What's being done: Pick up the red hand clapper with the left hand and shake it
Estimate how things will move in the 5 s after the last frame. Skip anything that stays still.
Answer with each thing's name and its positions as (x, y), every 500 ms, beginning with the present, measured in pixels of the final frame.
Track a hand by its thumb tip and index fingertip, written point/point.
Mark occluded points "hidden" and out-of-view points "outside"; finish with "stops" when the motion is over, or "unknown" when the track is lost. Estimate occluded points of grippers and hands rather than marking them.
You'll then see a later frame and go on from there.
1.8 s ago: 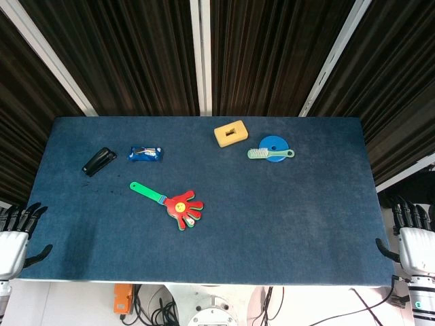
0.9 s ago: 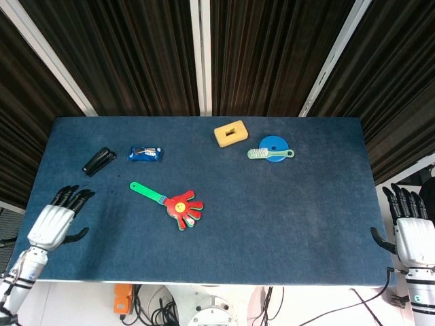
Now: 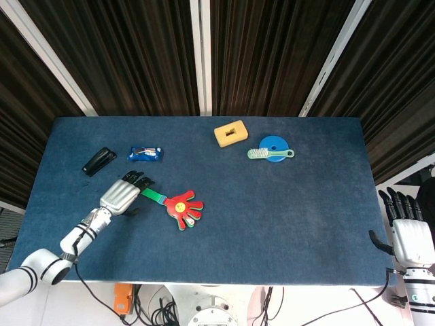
red hand clapper with green handle: (170, 204) (170, 204) (170, 207) (171, 204) (167, 201) (158, 198) (149, 189) (143, 183) (147, 195) (144, 188) (114, 161)
left robot hand: (139, 209)/(154, 182) (150, 207)/(163, 183) (156, 211)/(169, 186) (157, 211)/(167, 194) (151, 208)/(159, 198) (146, 205)/(155, 189) (144, 200)/(151, 178) (141, 195)/(140, 180) (137, 201)/(141, 191) (136, 199)/(139, 188) (124, 186)/(128, 176)

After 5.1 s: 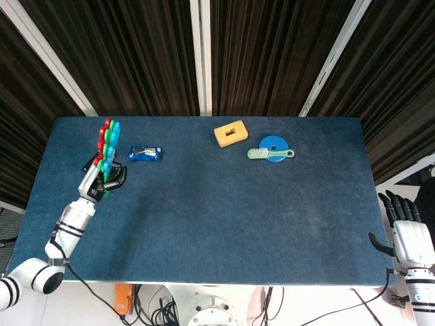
red hand clapper with green handle: (107, 155) (145, 204) (140, 178) (118, 155) (141, 178) (154, 210) (155, 189) (155, 195) (156, 202) (135, 175) (139, 175)
left robot hand: (121, 183)/(125, 174) (130, 204)/(136, 197) (137, 193)/(137, 184) (132, 178)/(134, 174) (139, 194)/(138, 186) (142, 212)/(146, 205) (149, 203)/(152, 193) (144, 205)/(149, 196) (141, 207)/(147, 200) (136, 192)/(140, 184) (139, 192)/(143, 182)
right robot hand: (370, 233)/(379, 193) (373, 232)/(382, 192) (375, 232)/(386, 192) (376, 232)/(387, 192) (378, 232)/(390, 192) (380, 231)/(393, 191) (380, 231)/(391, 191) (380, 232)/(391, 192) stops

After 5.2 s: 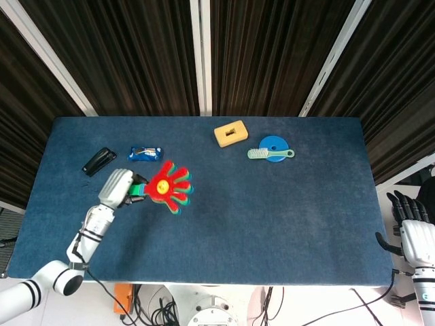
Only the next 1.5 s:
red hand clapper with green handle: (151, 189) (167, 211) stops
left robot hand: (143, 199)/(148, 189) (152, 213)/(158, 204) (157, 211)/(167, 191) (156, 213)/(170, 175)
right robot hand: (377, 233)/(387, 193) (379, 233)/(391, 193) (382, 232)/(394, 193) (383, 232)/(396, 192)

